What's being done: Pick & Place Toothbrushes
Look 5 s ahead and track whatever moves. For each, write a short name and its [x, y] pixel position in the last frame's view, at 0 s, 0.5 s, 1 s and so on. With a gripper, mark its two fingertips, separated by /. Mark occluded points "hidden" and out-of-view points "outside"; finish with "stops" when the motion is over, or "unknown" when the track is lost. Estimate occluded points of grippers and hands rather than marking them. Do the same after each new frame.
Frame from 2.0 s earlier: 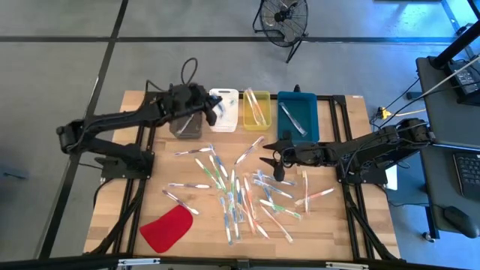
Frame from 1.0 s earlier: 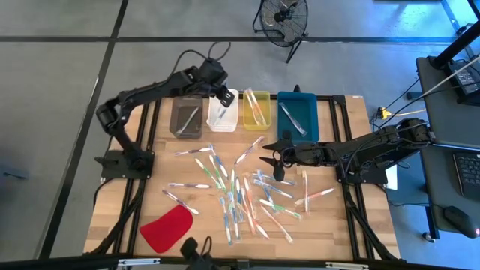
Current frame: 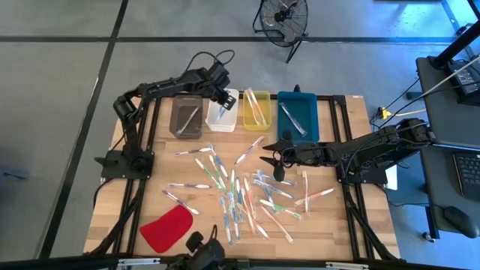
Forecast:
robot's left gripper: [226, 101]/[227, 101] [229, 103]/[230, 104] [229, 102]/[231, 104] [227, 100]/[232, 104] [225, 100]/[228, 105] [227, 120]/[230, 125] [232, 143]/[234, 148] [228, 158]/[229, 163] [215, 163]/[216, 168] [215, 159]/[217, 164] [215, 158]/[217, 164]
robot's right gripper: [260, 157]/[262, 148] [260, 158]/[263, 148] [260, 157]/[263, 149] [260, 157]/[263, 149] [260, 161]/[262, 152] [265, 168]/[265, 160] [268, 161]/[269, 152] [283, 172]/[284, 165] [288, 182]/[290, 174] [288, 185]/[291, 174] [288, 185]/[290, 178]

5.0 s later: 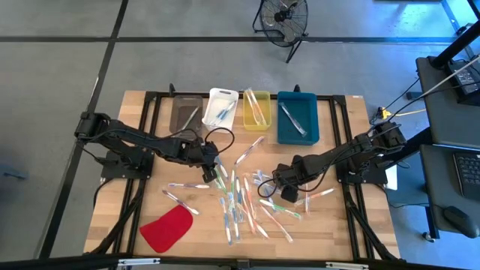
blue toothbrush: [275, 179] [278, 174] [281, 166] [280, 158] [271, 155] [263, 151] [254, 146] [248, 144] [247, 142] [248, 143] [245, 140]
robot's left gripper: [215, 158]/[217, 164] [215, 158]/[217, 164] [217, 158]/[219, 164] [226, 157]/[227, 163] [233, 154]/[234, 160] [235, 147]/[237, 155] [239, 143]/[242, 154] [247, 145]/[250, 156] [249, 137]/[251, 145] [251, 141]/[251, 142] [248, 141]/[249, 141]
robot's right gripper: [288, 185]/[290, 178] [290, 183]/[290, 181] [297, 174]/[297, 173] [297, 163]/[297, 162] [286, 164]/[286, 162] [269, 163]/[270, 161] [258, 156]/[259, 155] [249, 152]/[249, 151] [248, 152]/[249, 150] [248, 152]/[249, 150] [248, 158]/[251, 149]

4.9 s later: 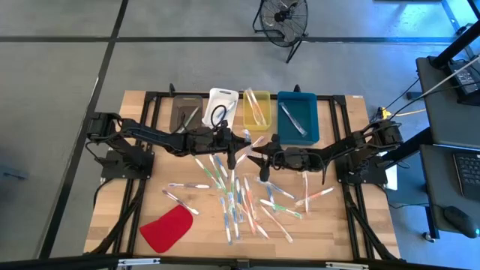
blue toothbrush: [248, 144] [234, 124] [223, 104] [219, 92] [224, 94] [227, 100] [227, 104] stops
robot's left gripper: [250, 141]/[250, 142] [237, 128]/[238, 129] [225, 105]/[225, 106] [217, 94]/[218, 94] [225, 99]/[226, 100] [225, 106]/[225, 106] [223, 108]/[223, 109] [225, 109]/[227, 110] [225, 109]/[229, 111] [220, 104]/[226, 107] [222, 107]/[226, 112]
robot's right gripper: [247, 157]/[250, 149] [252, 158]/[256, 147] [253, 157]/[257, 148] [253, 157]/[256, 149] [254, 156]/[256, 150] [253, 157]/[256, 149] [254, 156]/[256, 150] [254, 156]/[256, 150] [253, 157]/[257, 149] [254, 159]/[256, 152] [263, 167]/[264, 163]

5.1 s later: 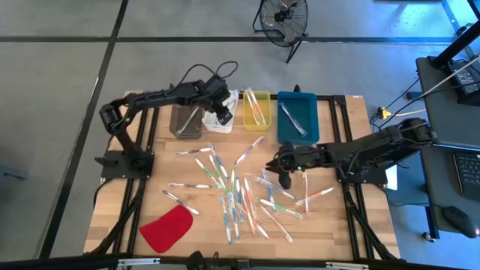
orange toothbrush: [306, 192] [306, 192] [306, 192] [306, 192] [306, 192] [307, 191] [306, 189] [303, 182] [289, 168] [273, 150] [264, 131]
robot's left gripper: [224, 109]/[228, 114] [230, 126]/[233, 132] [235, 147]/[237, 154] [236, 159]/[237, 166] [237, 159]/[237, 167] [237, 159]/[237, 167] [236, 159]/[237, 167] [234, 160]/[235, 168] [224, 160]/[226, 167] [220, 168]/[221, 175] [219, 169]/[221, 176]
robot's right gripper: [266, 169]/[267, 166] [284, 176]/[284, 174] [304, 178]/[306, 177] [307, 189]/[310, 187] [303, 197]/[312, 191] [304, 195]/[309, 193] [305, 191]/[306, 190] [303, 187]/[304, 186] [291, 174]/[292, 173] [270, 154]/[271, 153] [258, 131]/[259, 130]

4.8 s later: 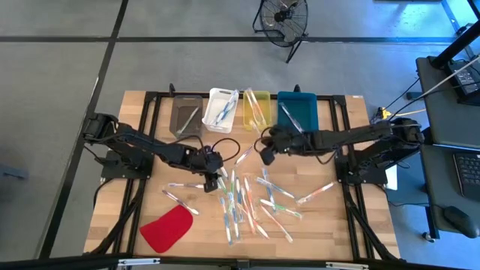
orange toothbrush: [264, 138] [264, 121] [265, 104] [264, 92] [259, 97] [256, 102] [257, 106] stops
robot's left gripper: [220, 169]/[221, 176] [219, 170]/[221, 178] [219, 170]/[221, 177] [219, 170]/[220, 178] [219, 170]/[220, 178] [218, 170]/[219, 178] [218, 170]/[219, 178] [206, 178]/[207, 185] [196, 184]/[196, 192] stops
robot's right gripper: [262, 141]/[262, 140] [258, 116]/[259, 115] [261, 96]/[262, 96] [262, 94]/[263, 94] [257, 100]/[257, 100] [256, 105]/[256, 105] [257, 109]/[258, 108] [257, 110]/[259, 109] [255, 110]/[259, 108] [250, 114]/[256, 110] [257, 110]/[261, 107]

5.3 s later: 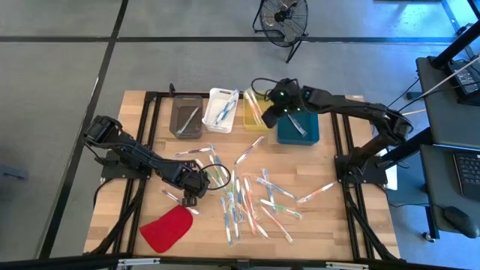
purple toothbrush: [189, 185] [188, 185] [187, 184] [187, 180] [195, 176] [208, 171] [222, 165] [236, 162] [245, 163] [251, 164] [253, 162]
robot's left gripper: [196, 182]/[196, 190] [196, 185]/[196, 187] [196, 184]/[196, 185] [194, 179]/[193, 180] [199, 172]/[200, 173] [216, 172]/[216, 173] [226, 163]/[226, 165] [239, 160]/[239, 161] [249, 163]/[249, 164] [254, 164]/[254, 165] [255, 162]/[255, 164]
robot's right gripper: [265, 113]/[267, 111] [275, 121]/[276, 120] [288, 131]/[288, 130] [287, 147]/[288, 146] [279, 156]/[280, 154] [277, 160]/[278, 159] [265, 171]/[266, 169] [260, 177]/[260, 176] [258, 170]/[258, 166] [254, 168]/[256, 155] [254, 164]/[254, 160]

